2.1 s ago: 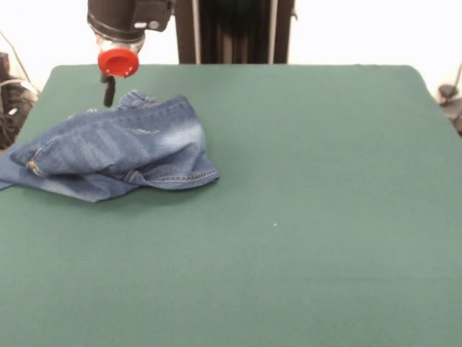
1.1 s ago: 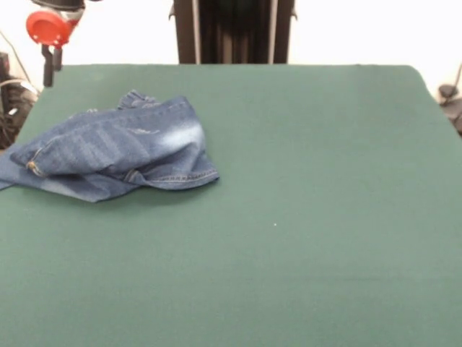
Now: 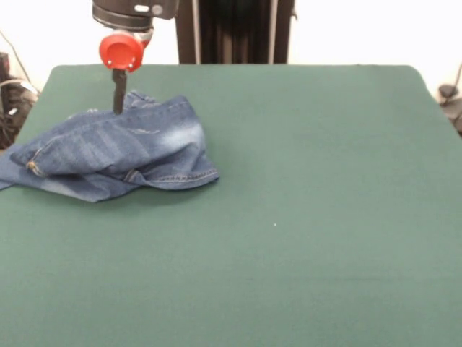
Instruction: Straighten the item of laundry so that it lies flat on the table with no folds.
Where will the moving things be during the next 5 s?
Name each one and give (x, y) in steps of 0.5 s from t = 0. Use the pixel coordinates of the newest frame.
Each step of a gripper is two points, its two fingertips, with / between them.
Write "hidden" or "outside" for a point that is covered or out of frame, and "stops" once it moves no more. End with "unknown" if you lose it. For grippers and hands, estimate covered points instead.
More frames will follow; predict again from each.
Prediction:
black two-finger gripper: (118, 113)/(121, 95) (155, 121)/(157, 103) (176, 117)/(177, 100) (167, 101)/(169, 86) (131, 81)/(135, 63) (114, 100)/(120, 83) (125, 111)/(130, 95) (134, 111)/(139, 93) (148, 114)/(151, 97) (165, 115)/(167, 100) (147, 103)/(150, 91)

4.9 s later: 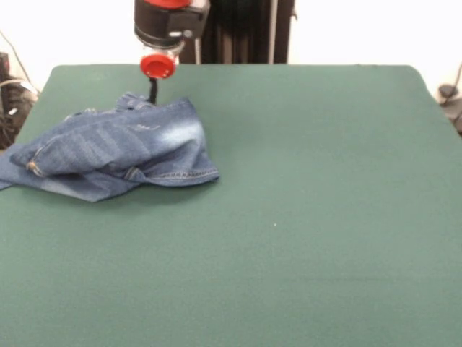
black two-finger gripper: (152, 106)/(154, 93) (133, 104)/(136, 91) (117, 115)/(122, 100) (112, 114)/(119, 98) (109, 99)/(118, 84) (114, 102)/(123, 87) (156, 111)/(160, 95) (175, 121)/(175, 105) (165, 124)/(167, 113) (169, 111)/(170, 97) (167, 111)/(167, 96)

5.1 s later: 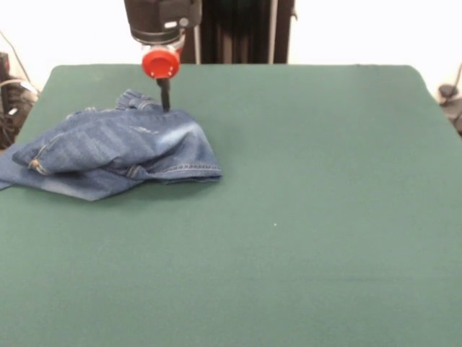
black two-finger gripper: (166, 111)/(167, 96) (171, 112)/(171, 101) (155, 99)/(155, 91) (131, 86)/(132, 78) (123, 82)/(125, 74) (119, 83)/(123, 67) (120, 92)/(126, 73) (125, 102)/(130, 86) (128, 107)/(133, 93) (126, 110)/(131, 97) (121, 115)/(126, 102)

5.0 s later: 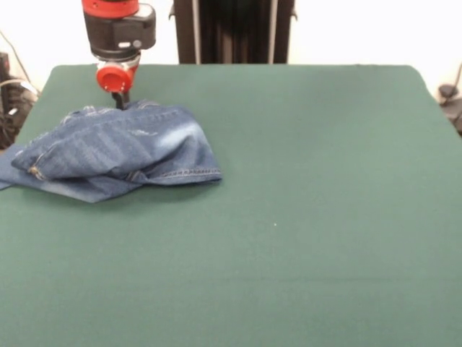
blue denim jeans: (112, 151) (112, 152) (112, 155) (112, 155) (113, 155) (113, 147) (92, 130) (73, 97) (57, 59) (54, 53) (63, 119)
black two-finger gripper: (121, 115)/(126, 102) (119, 118)/(125, 106) (122, 118)/(124, 112) (122, 117)/(123, 114) (126, 109)/(128, 106) (117, 85)/(119, 81) (73, 47)/(76, 43) outside outside outside outside

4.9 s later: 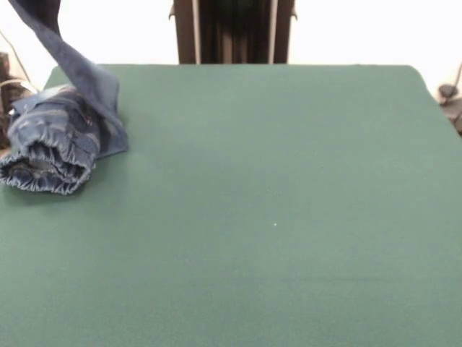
blue denim jeans: (64, 119) (62, 118) (61, 118) (62, 117) (71, 116) (75, 115) (77, 113) (77, 113) (77, 113) (90, 146) (90, 146)

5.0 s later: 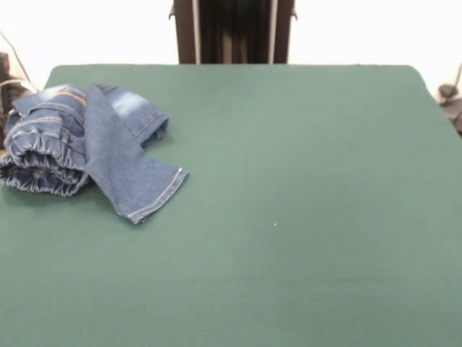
black two-finger gripper: outside outside outside outside outside outside outside (36, 127)/(45, 105) (81, 129)/(87, 107) (69, 132)/(75, 110) (56, 136)/(64, 115)

